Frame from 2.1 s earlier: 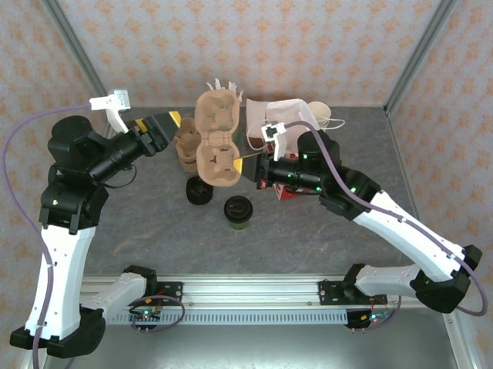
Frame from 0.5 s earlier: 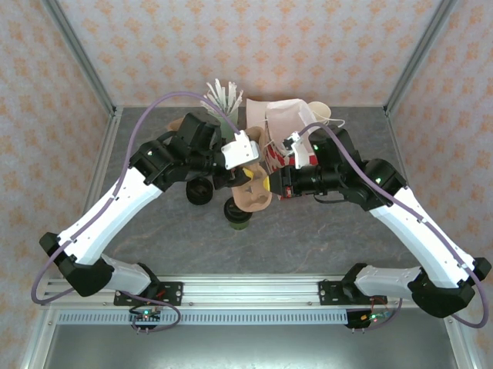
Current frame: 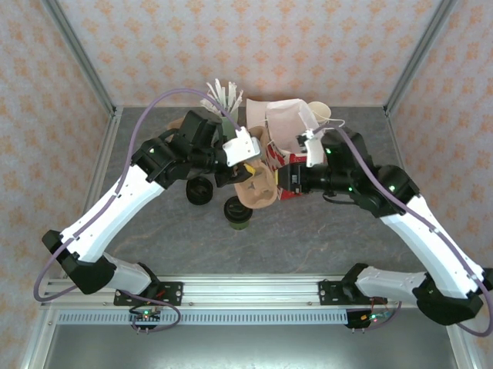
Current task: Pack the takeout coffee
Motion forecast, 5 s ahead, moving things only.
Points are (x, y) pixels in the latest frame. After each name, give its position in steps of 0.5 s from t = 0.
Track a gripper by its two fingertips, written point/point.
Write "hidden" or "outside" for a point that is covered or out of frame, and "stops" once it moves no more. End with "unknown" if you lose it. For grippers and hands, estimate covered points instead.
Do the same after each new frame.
brown pulp cup carrier: (255, 167) (258, 160) (260, 158) (263, 157) (263, 156) (267, 152) (273, 160) (280, 173) (280, 181) (280, 185) (281, 188)
red and white paper bag: (295, 152) (295, 152) (295, 152) (295, 152) (293, 152) (293, 156) (292, 170) (290, 187) (289, 195) (287, 197) (286, 197)
robot's left gripper: (250, 161)/(253, 170) (252, 153)/(255, 161) (253, 150)/(256, 158) (256, 150)/(259, 157) (256, 149)/(260, 156) (259, 146)/(263, 153) (268, 146)/(272, 152) (274, 168)/(277, 173) (275, 175)/(278, 180) (273, 177)/(277, 181) (275, 180)/(279, 184)
robot's right gripper: (276, 176)/(281, 175) (319, 140)/(328, 141) (314, 126)/(326, 127) (313, 122)/(326, 123) (313, 126)/(321, 127) (313, 130)/(313, 130) (314, 143)/(314, 143) (309, 164)/(309, 164) (307, 170)/(307, 170) (304, 176)/(304, 176) (301, 176)/(302, 176)

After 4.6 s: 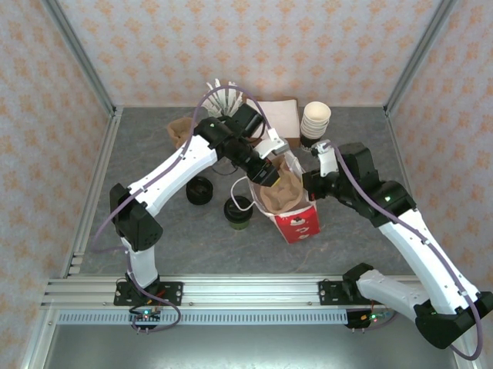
brown pulp cup carrier: (280, 185) (281, 188) (282, 190) (282, 191) (283, 193) (286, 196) (287, 197) hidden (287, 198) stops
robot's left gripper: (273, 178)/(277, 182) (276, 181)/(280, 186) (280, 186)/(284, 192) (280, 188)/(283, 195) (279, 192)/(282, 199) (282, 194)/(285, 201) (285, 197)/(288, 204) (285, 201)/(288, 210) (285, 195)/(292, 213) (285, 187)/(293, 210) (285, 179)/(294, 204)
robot's right gripper: (303, 176)/(303, 176) (301, 175)/(301, 175) (305, 173)/(305, 173) (311, 171)/(311, 171) (313, 170)/(314, 170) (315, 170)/(315, 170) (318, 170)/(318, 170) (320, 169)/(320, 169) (319, 170)/(320, 170) (322, 172)/(322, 172) (328, 174)/(328, 174)

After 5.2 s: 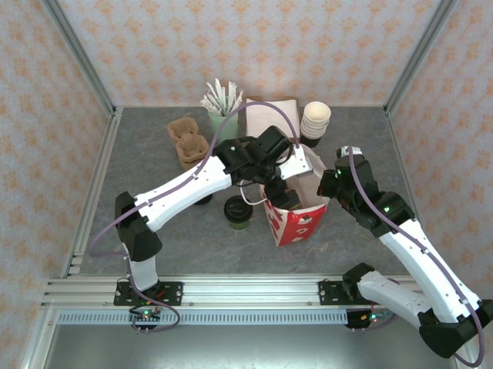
red and white paper bag: (295, 196) (299, 187) (293, 183) stops
robot's left gripper: (286, 174)/(295, 199) (279, 149)/(295, 171) (234, 144)/(259, 160) (212, 174)/(238, 186) (208, 189)/(235, 200) (214, 198)/(239, 209) (224, 202)/(249, 213) (226, 201)/(249, 210) (227, 204)/(249, 213) stops
robot's right gripper: (328, 174)/(328, 174) (326, 173)/(326, 173) (316, 170)/(323, 172) (319, 162)/(335, 166) (313, 150)/(333, 153) (309, 146)/(327, 146) stops

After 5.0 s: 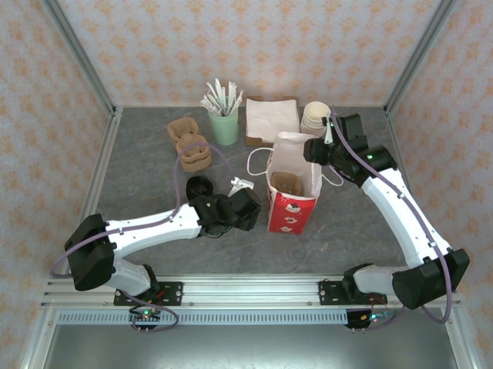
brown pulp cup carrier: (287, 195) (287, 195) (287, 195) (287, 195) (279, 196) (256, 203) (243, 206) stops
red and white paper bag: (293, 183) (293, 183) (293, 183) (293, 183) (283, 183) (256, 190) (243, 194) stops
green coffee cup with black lid: hidden hidden hidden (227, 168) (224, 158) (223, 152) (230, 155) (240, 158) (238, 161) (235, 157) (238, 161)
robot's left gripper: (230, 205)/(251, 212) (231, 204)/(250, 211) (226, 192)/(246, 198) (211, 167)/(234, 173) (205, 154)/(229, 160) (202, 147)/(228, 155) (210, 148)/(234, 156) (224, 152)/(247, 160) (222, 154)/(244, 162) (218, 152)/(240, 158) (222, 158)/(243, 163)
robot's right gripper: (309, 149)/(325, 149) (309, 149)/(325, 150) (312, 149)/(327, 151) (312, 155)/(326, 157) (307, 161)/(307, 161) (281, 169)/(281, 169) (268, 163)/(283, 171) (280, 137)/(295, 140) (267, 143)/(279, 141) (261, 141)/(273, 136) (254, 153)/(263, 147)

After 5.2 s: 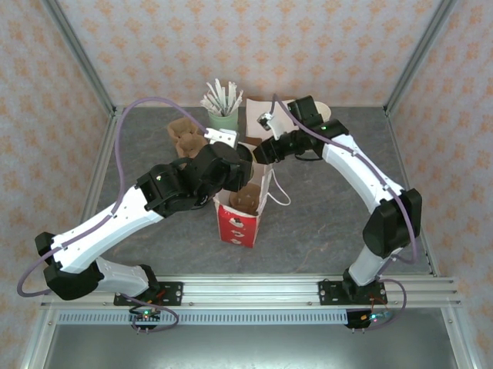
brown pulp cup carrier: (242, 207) (240, 204) (238, 201) (237, 201) (236, 201) (235, 202) (234, 198) (234, 200) (235, 204) stops
red and white paper bag: (243, 195) (240, 196) (238, 194) (237, 193) (236, 193) (236, 193) (235, 189) (234, 190) (237, 193) stops
green coffee cup with black lid: (239, 162) (239, 167) (239, 171) (240, 174) (242, 178) (242, 178) (239, 175) (238, 178) (241, 181) stops
robot's left gripper: (222, 159)/(244, 163) (224, 163)/(245, 168) (224, 167)/(244, 172) (227, 171)/(247, 177) (229, 173)/(249, 179) (229, 174)/(248, 179) (223, 172)/(242, 176) (224, 174)/(243, 178) (227, 175)/(246, 179) (230, 173)/(248, 177) (232, 173)/(250, 177)
robot's right gripper: (252, 157)/(258, 152) (249, 152)/(249, 152) (249, 151)/(249, 151) (249, 151)/(249, 151) (249, 152)/(249, 151) (251, 148)/(251, 148) (252, 145)/(252, 145) (254, 153)/(254, 153) (254, 150)/(262, 146) (259, 138)/(270, 140) (259, 155)/(269, 153)

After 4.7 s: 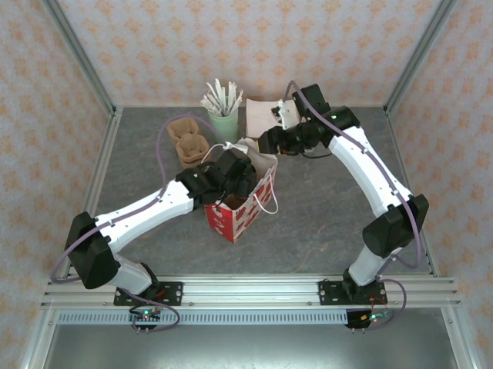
robot's left gripper: (231, 173)/(250, 177) (232, 173)/(250, 178) (232, 171)/(250, 177) (228, 173)/(246, 181) (224, 173)/(242, 179) (226, 170)/(243, 176) (226, 171)/(244, 177) (227, 172)/(244, 177) (229, 172)/(245, 178) (225, 176)/(241, 181) (223, 175)/(240, 180)
robot's right gripper: (259, 150)/(270, 151) (262, 154)/(263, 154) (256, 156)/(256, 156) (252, 158)/(252, 158) stops

